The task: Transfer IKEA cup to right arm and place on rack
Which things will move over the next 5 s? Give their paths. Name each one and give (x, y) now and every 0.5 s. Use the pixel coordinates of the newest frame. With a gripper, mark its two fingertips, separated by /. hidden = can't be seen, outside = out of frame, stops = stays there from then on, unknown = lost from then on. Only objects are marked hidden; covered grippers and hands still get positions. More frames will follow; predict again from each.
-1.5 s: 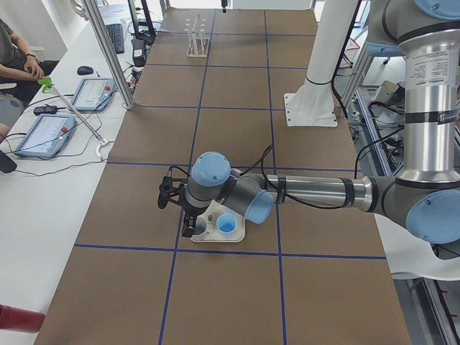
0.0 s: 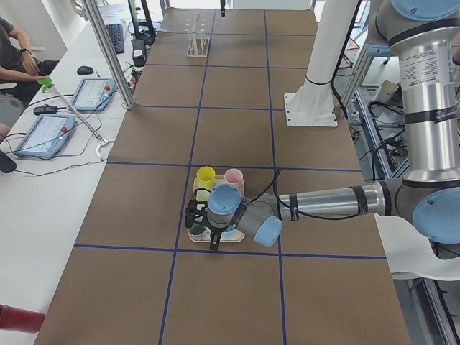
light blue cup: (226, 226) hidden hidden hidden hidden hidden (213, 196) (200, 151) (198, 116) (201, 89) (204, 63)
robot's left gripper: (214, 243)/(218, 219) (217, 243)/(222, 220) (223, 243)/(229, 221) (224, 245)/(230, 224) (226, 234)/(227, 231) (222, 226)/(222, 226) (214, 209)/(214, 208) (201, 155)/(201, 155) (199, 108)/(199, 107) (205, 76)/(205, 76) (207, 64)/(207, 63)
robot's right gripper: (224, 18)/(224, 14) (225, 19)/(225, 15) (225, 19)/(225, 15) (225, 19)/(225, 15) (225, 19)/(224, 15) (224, 19)/(225, 15) (225, 21)/(224, 18) (222, 32)/(223, 29) (214, 48)/(218, 46) (209, 48)/(217, 52) (208, 39)/(218, 51)

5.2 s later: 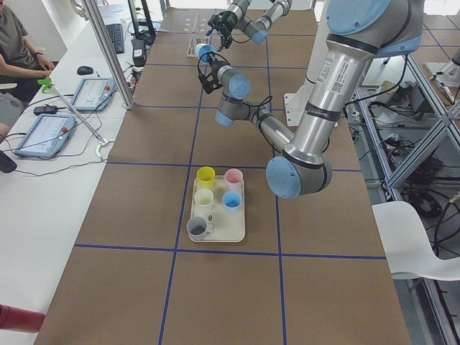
light blue cup: (205, 52) (208, 49) (211, 48) (213, 48) (216, 49) (218, 49) (219, 49) (217, 46) (212, 40) (207, 32) (204, 22)
robot's left gripper: (209, 61)/(208, 60) (212, 56)/(212, 56) (214, 56)/(214, 55) (215, 57)/(215, 56) (218, 56)/(218, 56) (222, 56)/(221, 56) (223, 56)/(222, 56) (225, 65)/(219, 51) (223, 72)/(216, 55) (221, 77)/(216, 59) (221, 79)/(216, 61)
robot's right gripper: (208, 37)/(218, 51) (208, 35)/(219, 51) (210, 37)/(220, 53) (211, 39)/(221, 55) (211, 41)/(221, 56) (211, 42)/(221, 57) (212, 45)/(219, 56) (211, 44)/(218, 54) (209, 38)/(215, 47) (202, 28)/(205, 31) (201, 18)/(204, 17)

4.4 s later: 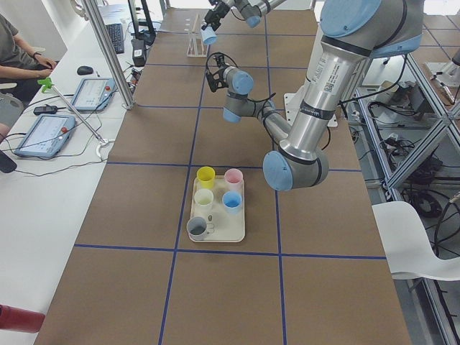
light blue cup: (208, 36) (205, 24) (205, 23) (206, 23) (206, 24) (205, 25) (203, 28) (204, 31) (205, 34) stops
robot's left gripper: (221, 76)/(216, 58) (221, 78)/(216, 61) (221, 79)/(216, 61) (221, 79)/(216, 61) (221, 78)/(216, 61) (221, 78)/(216, 60) (221, 77)/(216, 60) (221, 77)/(216, 59) (219, 79)/(215, 61) (212, 95)/(213, 76) (194, 129)/(203, 114)
robot's right gripper: (203, 31)/(207, 36) (200, 21)/(203, 20) (202, 16)/(205, 14) (203, 21)/(205, 17) (202, 22)/(205, 18) (201, 23)/(204, 19) (200, 24)/(202, 20) (200, 26)/(203, 22) (201, 28)/(205, 22) (203, 28)/(207, 24) (209, 32)/(212, 31)

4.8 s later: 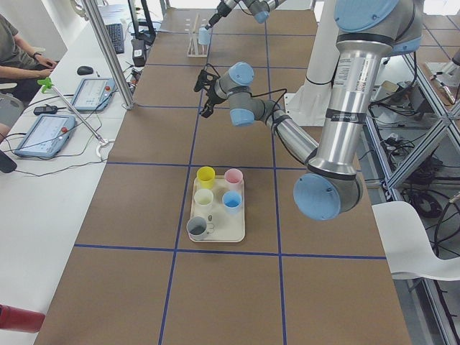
grey cup: (197, 229) (197, 229) (197, 229) (197, 229) (197, 229) (197, 229) (197, 229) (196, 225) (193, 212) (189, 200) (191, 174)
robot's left gripper: (202, 112)/(207, 94) (184, 153)/(196, 138) (162, 208)/(178, 191) (168, 233)/(181, 213) (187, 239)/(196, 217) (191, 245)/(199, 225) (192, 243)/(199, 225) (196, 239)/(201, 226) (196, 229)/(197, 228) (186, 214)/(187, 214) (189, 174)/(189, 173)
robot's right gripper: (206, 30)/(210, 28) (210, 34)/(214, 33) (212, 37)/(215, 36) (213, 39)/(216, 39) (213, 41)/(217, 40) stops

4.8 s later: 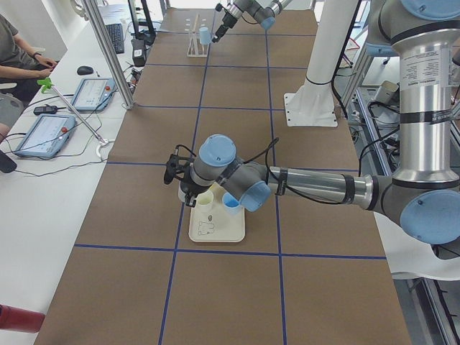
grey cup: (188, 193) (195, 150) (203, 108) (211, 66) (213, 53) (215, 46) (217, 44) (218, 43) (219, 43) stops
robot's left gripper: (188, 196)/(188, 196) (196, 148)/(196, 147) (203, 108)/(203, 108) (214, 74)/(213, 73) (219, 61)/(219, 60) (220, 55)/(220, 55) (221, 53)/(221, 52) (221, 51)/(221, 51) (222, 52)/(222, 51) (224, 51)/(224, 51) (226, 50)/(226, 49)
robot's right gripper: (214, 43)/(217, 42) (214, 41)/(218, 43) (218, 37)/(224, 43) (220, 27)/(229, 39) (221, 21)/(231, 34) (217, 26)/(228, 39) (215, 30)/(226, 44) (214, 32)/(225, 45) (212, 33)/(224, 46) stops

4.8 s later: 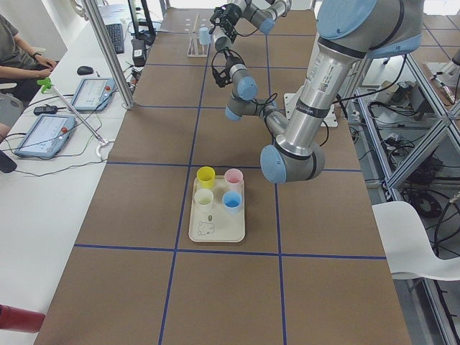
grey cup: (221, 42) (221, 41) (221, 39) (221, 38) (215, 31) (209, 24) (207, 21) (207, 19) (207, 18) (205, 20) (203, 22)
robot's left gripper: (225, 50)/(225, 50) (226, 49)/(226, 49) (226, 54)/(223, 47) (224, 58)/(219, 45) (220, 63)/(215, 49) stops
robot's right gripper: (211, 35)/(222, 48) (212, 38)/(220, 48) (212, 37)/(220, 47) (211, 35)/(219, 45) (205, 28)/(212, 37) (200, 21)/(205, 24) (205, 15)/(208, 12) (205, 14)/(207, 9) (203, 16)/(206, 11) (199, 17)/(202, 12) (196, 19)/(199, 14)

